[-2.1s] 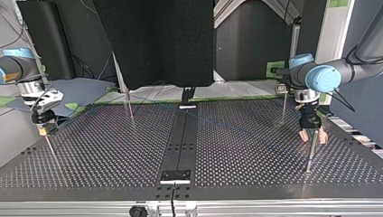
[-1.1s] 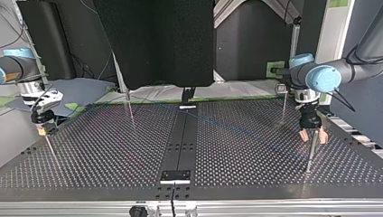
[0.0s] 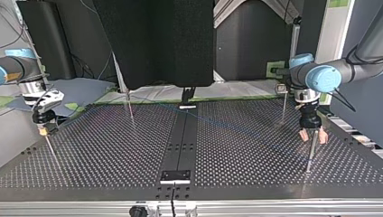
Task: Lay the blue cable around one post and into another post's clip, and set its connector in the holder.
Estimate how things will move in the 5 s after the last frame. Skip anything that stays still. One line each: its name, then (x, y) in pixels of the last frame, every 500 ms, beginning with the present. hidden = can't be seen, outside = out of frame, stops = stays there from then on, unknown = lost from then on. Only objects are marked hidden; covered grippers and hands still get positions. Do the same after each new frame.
robot's left gripper: (312, 134) (312, 134) (312, 134) (312, 134) (312, 134) (312, 134) (315, 131) (312, 129) (315, 126) (314, 124) (316, 121)

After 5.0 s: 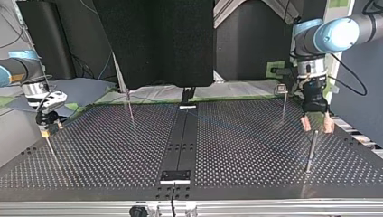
robot's left gripper: (316, 121) (322, 116) (357, 126) (357, 144) (359, 152) (343, 136) (318, 123) (308, 109) (302, 110) (306, 110) (326, 109)

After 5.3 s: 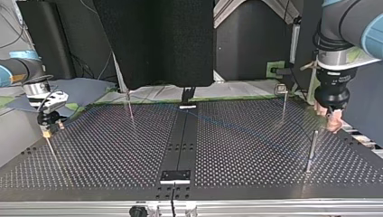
robot's left gripper: (328, 112) (326, 114) (326, 114) (321, 115) (295, 110) (258, 96) (238, 81) (225, 72) (218, 55) (209, 50) (199, 44)

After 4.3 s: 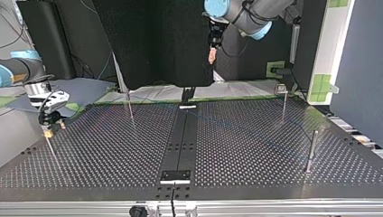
robot's left gripper: (213, 51) (203, 47) (189, 38) (184, 39) (181, 43) (179, 45) (180, 45) (184, 47) (203, 51) (217, 54) (226, 61)
robot's right gripper: (55, 130) (52, 130) (52, 130) (50, 130) (48, 130) (43, 129) (37, 127) (35, 124) (35, 123) (36, 119) (45, 109)

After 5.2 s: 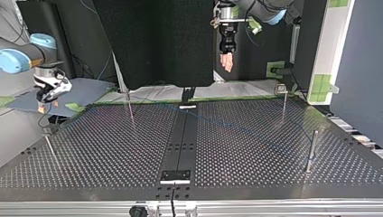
robot's right gripper: (49, 106) (57, 100) (72, 98) (94, 100) (111, 96) (130, 93) (148, 87) (163, 75) (165, 76) (167, 79) (165, 80)

